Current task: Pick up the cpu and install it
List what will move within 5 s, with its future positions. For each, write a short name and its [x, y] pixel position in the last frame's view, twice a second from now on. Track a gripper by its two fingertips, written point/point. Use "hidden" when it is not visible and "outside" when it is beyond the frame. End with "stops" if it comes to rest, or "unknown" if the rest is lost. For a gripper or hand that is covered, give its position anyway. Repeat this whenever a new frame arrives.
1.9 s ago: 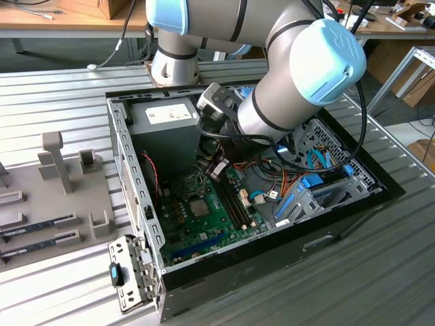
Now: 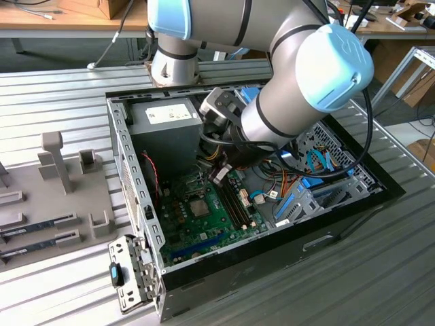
metal CPU socket load plate: [194, 183] [194, 185] [197, 201] [198, 208] stops
gripper: [211, 174]/[211, 174] [213, 176]/[212, 176] [213, 177]/[213, 177] [213, 177]/[213, 177] [220, 175]/[220, 175] [220, 168]/[220, 168] [215, 159]/[215, 159] [209, 155]/[209, 156] [206, 158]/[206, 158] [208, 164]/[208, 164] [207, 165]/[207, 165]

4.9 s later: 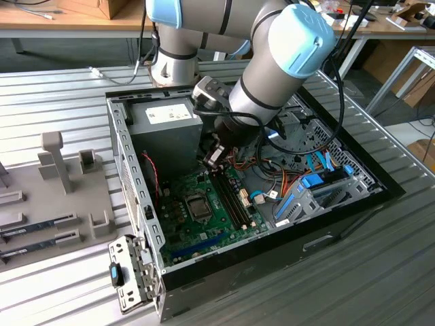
gripper: [208, 165]/[207, 165] [206, 167]/[206, 167] [206, 168]/[206, 168] [206, 169]/[206, 169] [206, 171]/[206, 171] [206, 173]/[206, 173] [206, 175]/[206, 175] [206, 176]/[206, 176] [206, 177]/[206, 177] [206, 179]/[206, 179] [210, 186]/[210, 186]

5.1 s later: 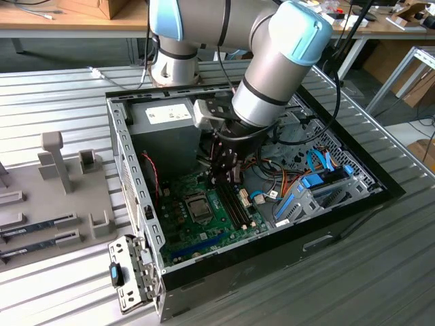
thin metal socket lever: [206, 187] [206, 187] [206, 187] [207, 187] [207, 189] [208, 190] [208, 192] [209, 194] [210, 196] stops
gripper: [210, 186]/[211, 186] [211, 186]/[211, 186] [212, 184]/[212, 185] [212, 185]/[212, 185] [213, 187]/[213, 187] [215, 190]/[215, 190] [215, 193]/[215, 193] [218, 199]/[218, 199] [219, 201]/[219, 201] [219, 203]/[219, 204] [220, 206]/[220, 206]

